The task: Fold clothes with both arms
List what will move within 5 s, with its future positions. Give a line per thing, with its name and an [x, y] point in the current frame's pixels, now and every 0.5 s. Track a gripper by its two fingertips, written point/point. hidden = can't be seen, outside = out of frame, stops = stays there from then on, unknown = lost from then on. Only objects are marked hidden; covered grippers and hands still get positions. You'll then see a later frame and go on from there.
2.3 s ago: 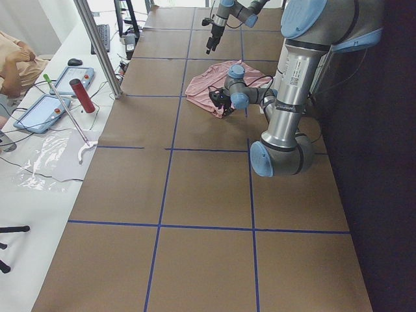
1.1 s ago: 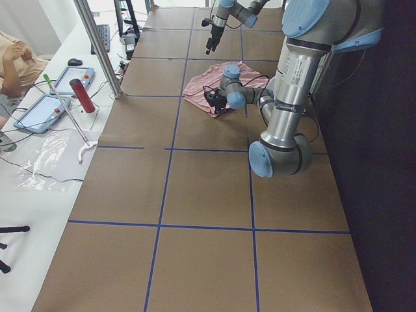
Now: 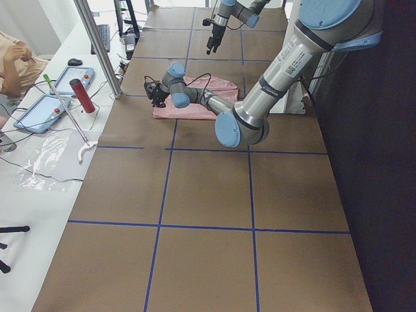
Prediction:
robot's left gripper: [154, 106]/[154, 105] [161, 104]/[160, 100] [162, 104]/[161, 100] [163, 104]/[161, 101] [163, 104]/[161, 101] [163, 103]/[161, 100] [163, 104]/[161, 100] [165, 102]/[164, 98] [194, 105]/[192, 100] [228, 114]/[224, 109] [238, 118]/[234, 113]
robot's right gripper: [208, 56]/[214, 54] [219, 70]/[227, 68] [228, 84]/[235, 81] [231, 88]/[237, 84] [232, 88]/[238, 85] [232, 89]/[237, 85] [234, 88]/[235, 87] [234, 86]/[234, 86] [234, 82]/[234, 82] stops

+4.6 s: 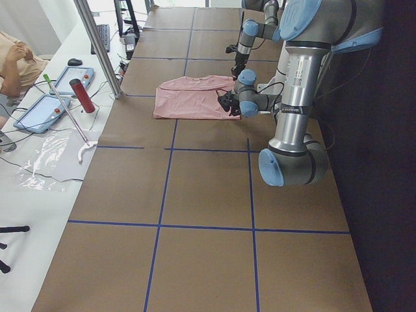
robot's left gripper: [230, 115]/[226, 110] [238, 118]/[234, 113] [239, 119]/[235, 113] [240, 119]/[236, 114] [241, 118]/[238, 115] [240, 115]/[240, 115] [245, 98]/[245, 98] [232, 88]/[232, 88] [199, 96]/[199, 96] [187, 104]/[187, 104] [178, 112]/[178, 112]
robot's right gripper: [235, 81]/[235, 81] [235, 81]/[235, 81] [235, 81]/[235, 81] [235, 81]/[235, 81] [235, 81]/[235, 81] [235, 81]/[235, 81] [239, 72]/[239, 72] [226, 62]/[226, 62] [199, 67]/[199, 67] [186, 76]/[186, 76] [178, 80]/[178, 80]

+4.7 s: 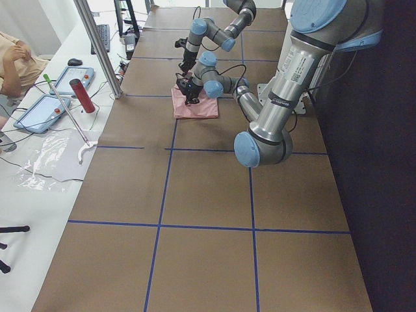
robot's left gripper: [186, 105]/[186, 105] [169, 121]/[168, 118] [163, 127]/[160, 113] [151, 150]/[155, 134] [145, 195]/[158, 175] [161, 219]/[171, 196] [181, 221]/[188, 197] [196, 221]/[202, 197] [195, 212]/[203, 189] stops
robot's right gripper: [184, 77]/[185, 77] [168, 83]/[170, 82] [159, 73]/[167, 68] [161, 40]/[166, 35] [180, 10]/[181, 5] [196, 6]/[196, 2] [201, 10]/[201, 6] stops

